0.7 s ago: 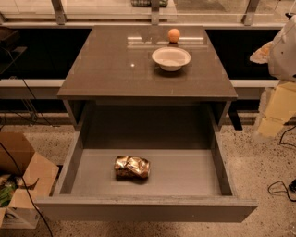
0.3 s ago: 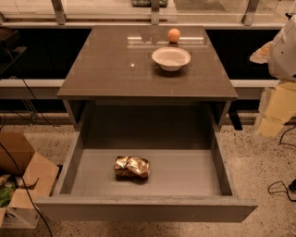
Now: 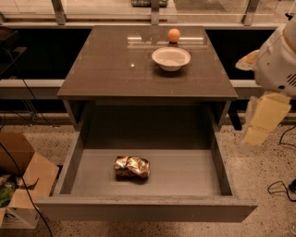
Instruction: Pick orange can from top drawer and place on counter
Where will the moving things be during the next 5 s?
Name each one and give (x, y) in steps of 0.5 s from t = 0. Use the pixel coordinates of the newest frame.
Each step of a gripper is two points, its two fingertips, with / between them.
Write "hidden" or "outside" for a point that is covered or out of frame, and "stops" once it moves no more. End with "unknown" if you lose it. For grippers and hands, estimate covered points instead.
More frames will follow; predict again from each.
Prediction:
crushed orange can: (132, 167) (132, 167) (132, 167) (132, 167) (132, 167) (132, 167) (132, 167) (132, 167) (128, 169) (124, 172) (131, 156)
robot gripper: (247, 148)/(243, 133) (212, 156)/(209, 142) (193, 160)/(191, 147) (183, 162)/(182, 149) (173, 164)/(173, 150) (158, 176)/(159, 161) (148, 184)/(150, 165) (137, 191)/(141, 168) (129, 190)/(133, 168) (124, 187)/(128, 165) (133, 170)/(135, 150)

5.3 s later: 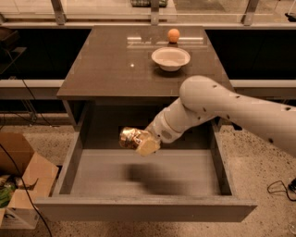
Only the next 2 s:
crushed orange can: (138, 139) (135, 107) (131, 75) (129, 73) (127, 72)
robot gripper: (141, 154)/(142, 134) (139, 121)/(140, 101) (138, 89)/(138, 68) (134, 87)/(136, 68) (130, 85)/(133, 68)

